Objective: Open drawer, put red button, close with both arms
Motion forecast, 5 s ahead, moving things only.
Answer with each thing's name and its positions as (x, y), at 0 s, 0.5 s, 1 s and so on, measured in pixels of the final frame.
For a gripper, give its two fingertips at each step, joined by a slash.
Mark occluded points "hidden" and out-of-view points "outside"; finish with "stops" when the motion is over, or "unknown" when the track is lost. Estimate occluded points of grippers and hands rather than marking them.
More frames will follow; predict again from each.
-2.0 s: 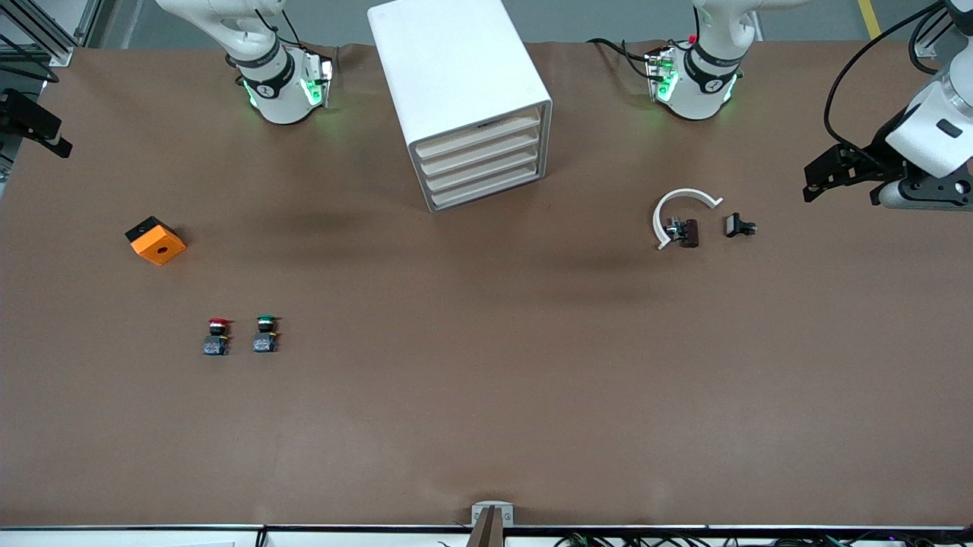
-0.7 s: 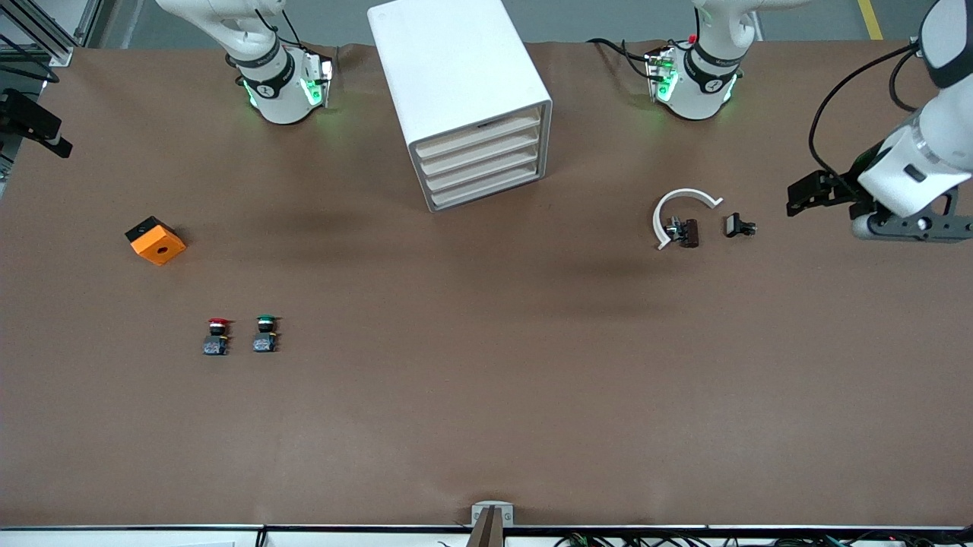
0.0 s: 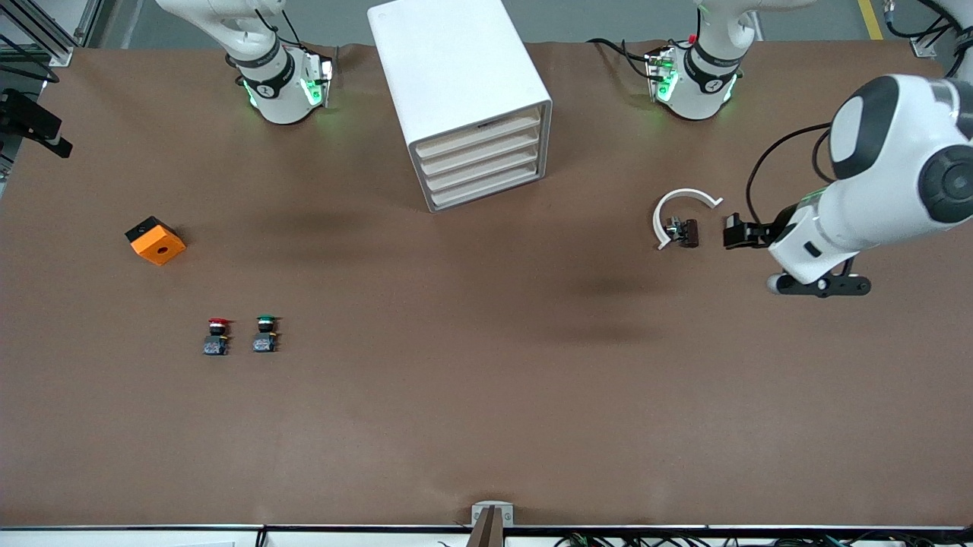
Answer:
robot's left gripper: (727, 245)/(779, 245) (687, 261)/(736, 254) (646, 274)/(691, 258) (597, 275)/(636, 251) (566, 274)/(595, 238) (535, 245)/(556, 205) (528, 224)/(540, 186) (529, 201)/(534, 171) (525, 176)/(529, 152) (522, 162)/(524, 146) (516, 149)/(518, 134)
robot's right gripper: (1, 153)/(67, 155) (1, 153)/(67, 155) (1, 153)/(67, 155) (1, 153)/(67, 155) (2, 153)/(67, 155) (2, 153)/(68, 155) (2, 153)/(68, 155) outside/(65, 155) (23, 189)/(85, 191) (61, 267)/(115, 270) (131, 326)/(177, 329)

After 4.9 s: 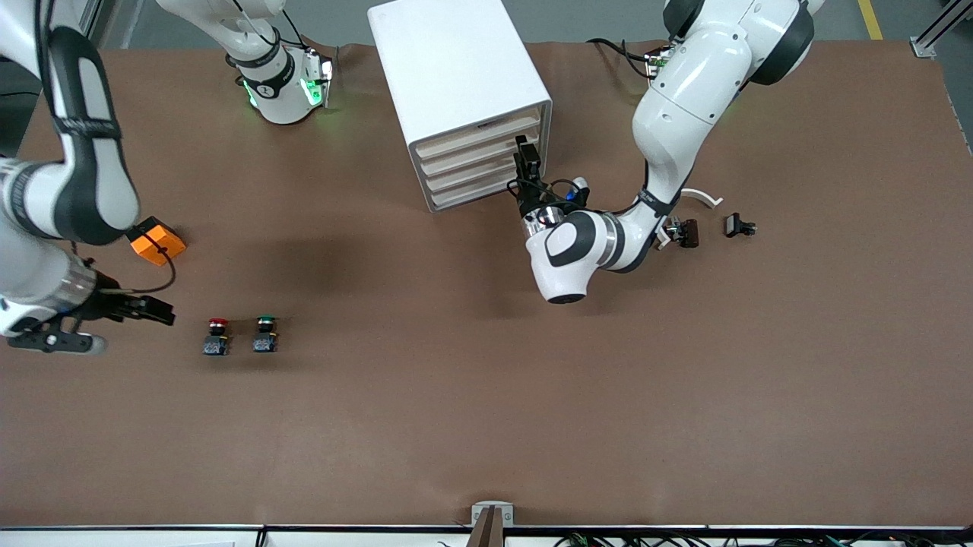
red push button: (216, 337) (216, 337) (216, 337) (216, 337) (216, 337) (216, 337) (216, 337) (216, 325) (302, 264) (386, 219) (456, 186)
white drawer: (465, 106) (465, 106) (465, 106) (467, 111) (472, 125) (478, 146) (482, 155) stops
robot's left gripper: (517, 152)/(519, 136) (514, 136)/(515, 122) (514, 130)/(515, 125) (515, 129)/(515, 126) (521, 144)/(521, 141) (528, 174)/(528, 169) (529, 186)/(530, 179) (530, 193)/(532, 180) (527, 213)/(538, 181) (531, 233)/(555, 199) (539, 251)/(569, 219)
robot's right gripper: (121, 319)/(168, 322) (160, 348)/(203, 351) (177, 349)/(218, 351) (188, 345)/(227, 348) (191, 345)/(230, 347) (194, 344)/(233, 346) (208, 346)/(227, 347) (203, 336)/(221, 339) (285, 272)/(303, 281) (389, 218)/(406, 229) (444, 185)/(458, 199)

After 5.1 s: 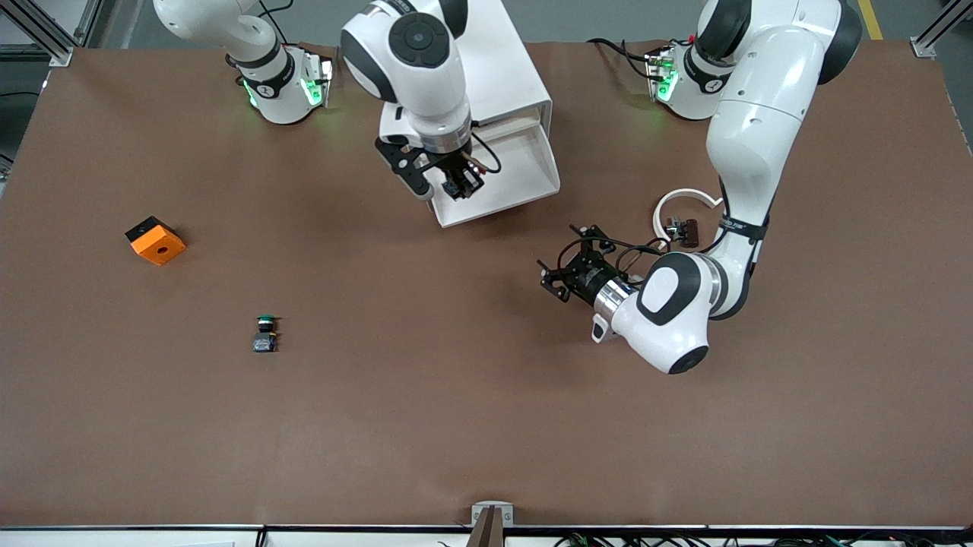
red push button: (467, 181) (497, 182) (508, 183) (512, 182) (511, 180) (511, 179) (511, 179) (511, 179) hidden hidden hidden
robot's left gripper: (540, 261)/(569, 229) (546, 286)/(577, 257) (547, 307)/(580, 282) (546, 320)/(579, 295) (541, 330)/(575, 305) (526, 317)/(564, 297) (502, 298)/(541, 281) (489, 277)/(529, 263) (486, 251)/(527, 239) (479, 233)/(520, 223) (468, 213)/(509, 206)
robot's right gripper: (454, 180)/(467, 194) (491, 177)/(501, 191) (498, 183)/(507, 197) (500, 177)/(509, 192) (498, 162)/(516, 191) (463, 168)/(497, 198) (344, 200)/(395, 220) (195, 238)/(254, 243) (85, 253)/(144, 251) (57, 245)/(116, 246) (30, 218)/(94, 219)

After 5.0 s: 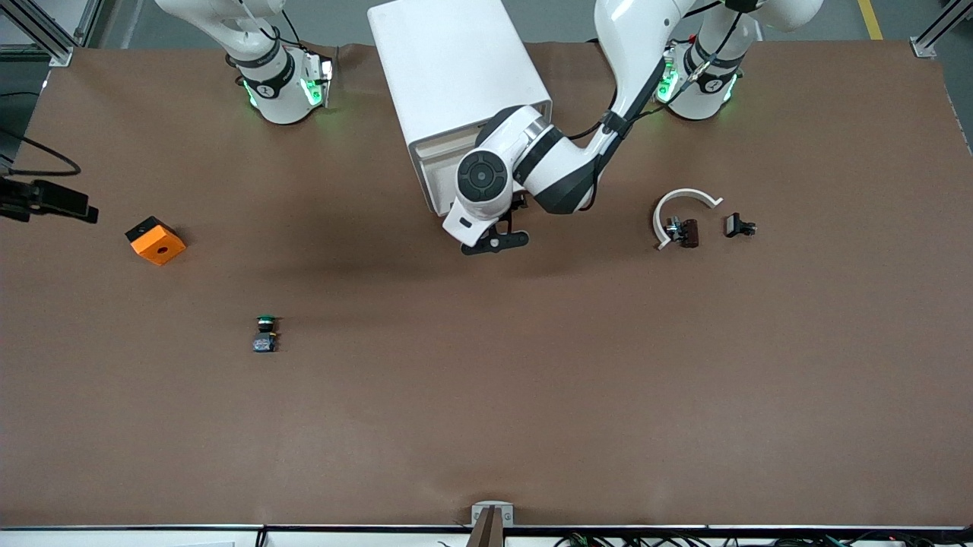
white drawer: (477, 146) (473, 130) (467, 111) stops
robot's left gripper: (468, 213)/(509, 206) (461, 199)/(501, 194) (461, 178)/(501, 175) (459, 173)/(498, 170) (462, 179)/(502, 175) (500, 227)/(542, 216) (528, 252)/(569, 235) (544, 261)/(586, 247) (616, 234)/(664, 237) (738, 188)/(786, 203) (763, 167)/(813, 180)
robot's right gripper: (31, 218)/(94, 219) (3, 169)/(68, 172) (11, 169)/(74, 171) (15, 163)/(79, 165) (18, 163)/(81, 164) (16, 164)/(80, 165) stops

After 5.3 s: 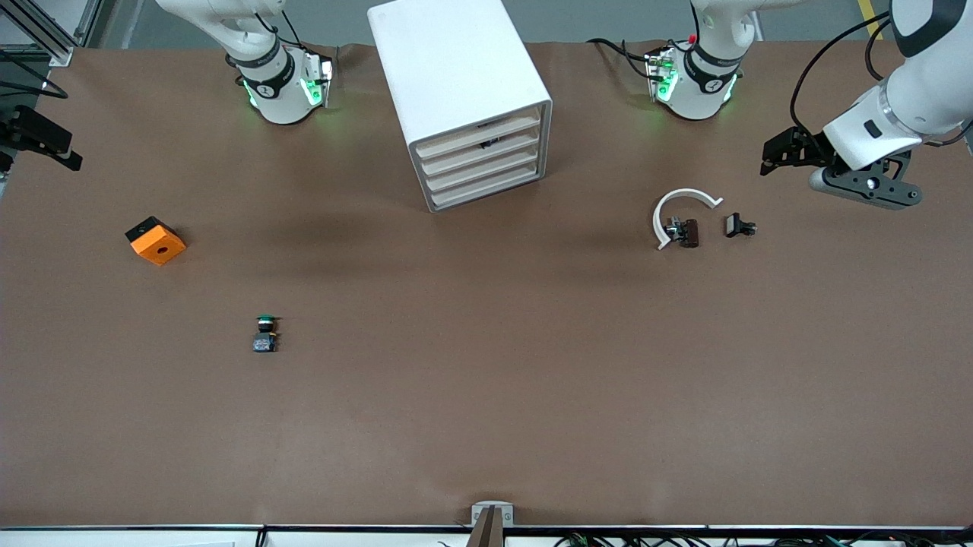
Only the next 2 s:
robot's left gripper: (763, 172)/(816, 185) (790, 180)/(847, 193) (803, 191)/(864, 196) (815, 197)/(877, 200) (820, 206)/(883, 208)

